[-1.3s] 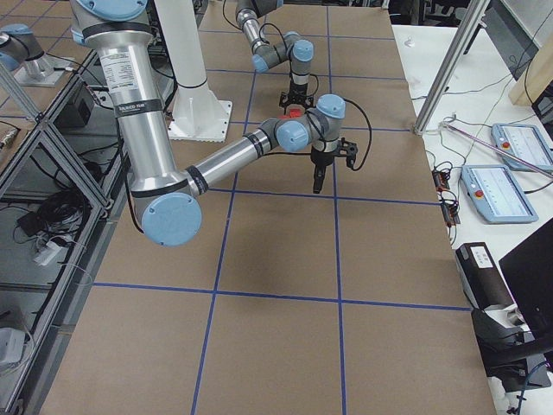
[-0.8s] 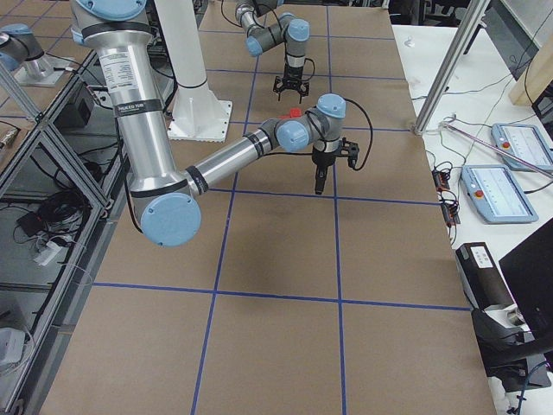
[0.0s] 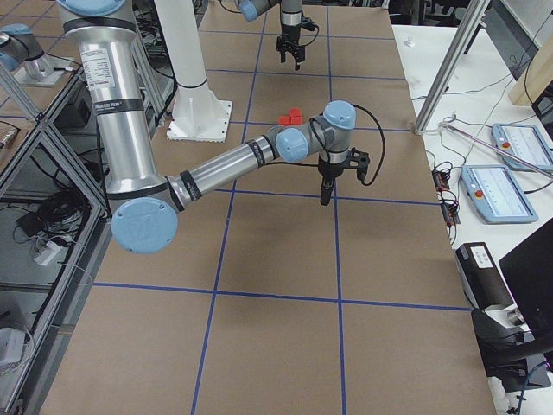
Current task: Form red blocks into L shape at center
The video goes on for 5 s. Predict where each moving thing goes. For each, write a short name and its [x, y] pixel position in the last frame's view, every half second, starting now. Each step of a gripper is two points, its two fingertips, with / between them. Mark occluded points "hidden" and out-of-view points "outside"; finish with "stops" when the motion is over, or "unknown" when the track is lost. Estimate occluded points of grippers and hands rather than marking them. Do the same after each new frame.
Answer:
robot's left gripper: [284, 62]/[297, 69] [310, 38]/[314, 46] [328, 18]/[328, 27] [336, 0]/[335, 8] outside outside outside outside stops
robot's right gripper: [328, 184]/[324, 205] [321, 212]/[318, 237] [315, 226]/[312, 253] [314, 230]/[311, 258] [312, 245]/[310, 273] [313, 247]/[311, 275] [309, 247]/[307, 276] [304, 256]/[301, 284] [306, 258]/[304, 287] stops

